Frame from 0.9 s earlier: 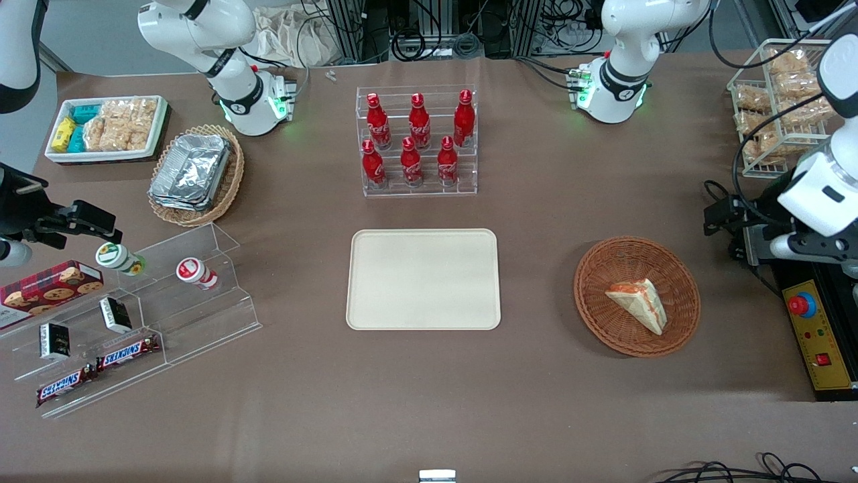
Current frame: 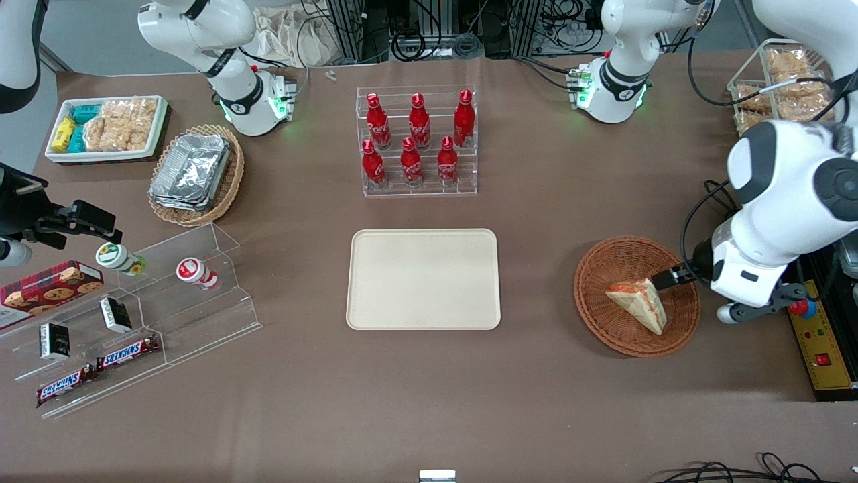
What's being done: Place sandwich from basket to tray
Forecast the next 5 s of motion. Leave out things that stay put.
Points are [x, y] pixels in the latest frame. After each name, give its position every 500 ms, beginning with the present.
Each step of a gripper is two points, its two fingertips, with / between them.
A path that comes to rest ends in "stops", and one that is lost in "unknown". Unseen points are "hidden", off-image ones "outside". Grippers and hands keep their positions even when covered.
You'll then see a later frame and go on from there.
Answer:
triangular sandwich: [641, 303] [641, 303] [641, 303] [641, 303] [642, 303] [657, 301] [673, 276] [601, 271] [500, 281] hidden hidden
gripper: [661, 292]/[702, 277] [649, 304]/[677, 280] [640, 310]/[665, 285] [634, 308]/[658, 283] [634, 307]/[651, 288] [648, 306]/[657, 295] [670, 277]/[678, 270] [598, 267]/[608, 263] [498, 268]/[507, 267] [483, 280]/[491, 280] [479, 286]/[487, 287]

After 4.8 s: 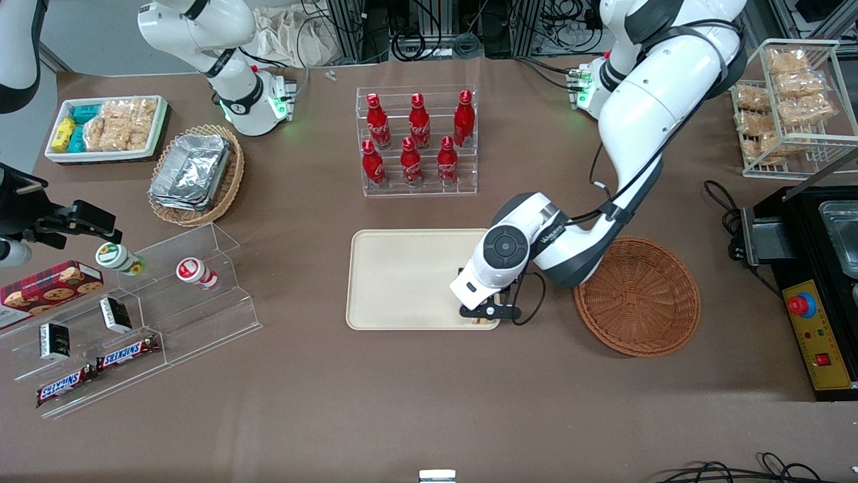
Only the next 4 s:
gripper: [480, 286]/[488, 286] [478, 289]/[485, 289] [467, 293]/[496, 292] [508, 322]/[549, 314] [542, 332]/[584, 320] [580, 324]/[623, 313] [650, 308]/[698, 306] [672, 293]/[723, 295] [657, 272]/[707, 275]

